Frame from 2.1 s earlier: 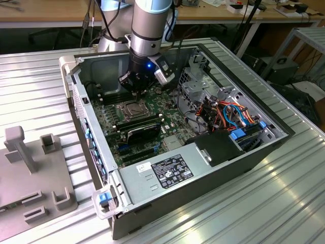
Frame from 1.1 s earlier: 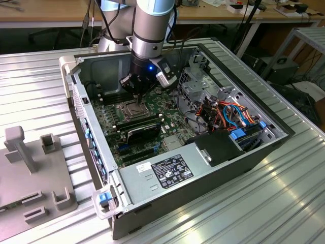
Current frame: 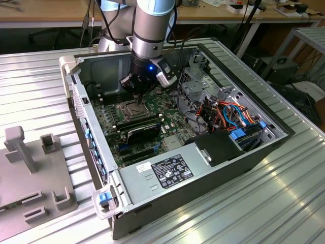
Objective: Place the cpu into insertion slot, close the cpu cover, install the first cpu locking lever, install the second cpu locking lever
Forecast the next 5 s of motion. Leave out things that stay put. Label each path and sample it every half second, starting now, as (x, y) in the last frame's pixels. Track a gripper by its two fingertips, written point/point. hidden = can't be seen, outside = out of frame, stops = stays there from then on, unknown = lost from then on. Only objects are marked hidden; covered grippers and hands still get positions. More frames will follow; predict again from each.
gripper: (139, 100)/(138, 100) (140, 100)/(140, 100) (140, 100)/(140, 100) (140, 99)/(140, 99) (142, 99)/(142, 99) (144, 101)/(143, 101) (145, 103)/(145, 103) (146, 103)/(146, 103) (148, 105)/(147, 105) stops

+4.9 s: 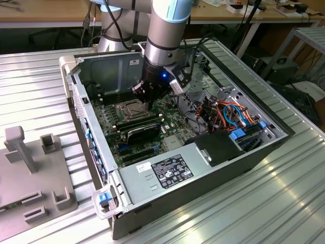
metal CPU locking lever: (148, 108) (148, 108) (147, 108) (145, 109) (145, 109) (144, 110) (142, 111) (139, 114) stops
gripper: (149, 107)/(148, 107) (149, 107)/(149, 107) (149, 107)/(149, 107) (145, 110)/(145, 110) (146, 111)/(146, 111) (146, 113)/(146, 113) (140, 115)/(140, 115) (133, 117)/(133, 117) stops

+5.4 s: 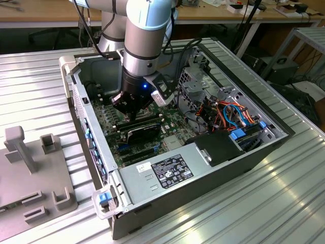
gripper: (132, 118)/(132, 118) (130, 118)/(130, 118) (129, 118)/(129, 118) (127, 117)/(127, 117) (126, 117)/(126, 117) (125, 117)/(125, 118) (125, 117)/(125, 117) (124, 117)/(124, 117) (125, 115)/(124, 115) (126, 110)/(126, 111) (131, 109)/(130, 109)

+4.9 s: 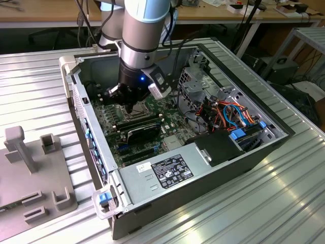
gripper: (130, 109)/(130, 109) (132, 106)/(132, 106) (136, 104)/(136, 104) (138, 107)/(137, 107) (138, 110)/(137, 110) (134, 113)/(134, 113) (130, 115)/(130, 115) (130, 115)/(130, 115) (134, 115)/(134, 115) (133, 117)/(133, 117) (130, 118)/(130, 118)

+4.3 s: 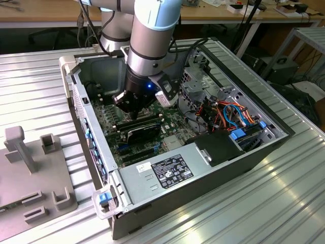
gripper: (134, 116)/(134, 116) (131, 118)/(131, 118) (130, 118)/(130, 118) (129, 117)/(129, 117) (127, 117)/(127, 117) (127, 117)/(127, 118) (126, 118)/(126, 118) stops

